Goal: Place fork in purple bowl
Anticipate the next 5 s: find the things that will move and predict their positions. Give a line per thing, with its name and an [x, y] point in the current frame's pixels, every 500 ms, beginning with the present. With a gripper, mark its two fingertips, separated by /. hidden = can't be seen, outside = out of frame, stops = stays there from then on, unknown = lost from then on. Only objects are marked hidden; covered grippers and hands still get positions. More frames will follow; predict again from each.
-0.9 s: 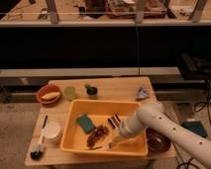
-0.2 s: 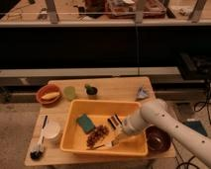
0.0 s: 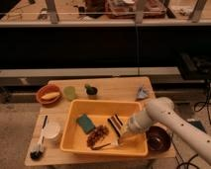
metal fork: [108, 144] [125, 138] [128, 134] [134, 131] [139, 129] [141, 127] [145, 128] [150, 128] [155, 127] [161, 129] [160, 131]
robot's right gripper: [122, 136]/[120, 135] [138, 129]/[137, 128] [140, 124]/[139, 124] [148, 119]/[147, 119] [153, 119]/[152, 118] [157, 122]/[156, 122] [162, 125]/[161, 124] [169, 122]/[168, 121] [176, 122]/[175, 121] [181, 125]/[180, 124] [181, 126]/[180, 125]

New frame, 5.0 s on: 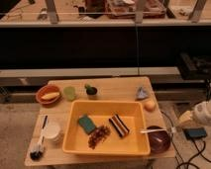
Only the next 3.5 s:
metal fork: [160, 131] [160, 131] [164, 132] [164, 135] [165, 138] [165, 140] [165, 141] [166, 141]
robot's right gripper: [181, 126]/[180, 125] [181, 126]/[179, 125] [188, 131]/[187, 131] [192, 133]/[191, 132] [185, 132]/[184, 131] [185, 134]/[173, 128] [186, 135]/[171, 127] [186, 134]/[171, 127]

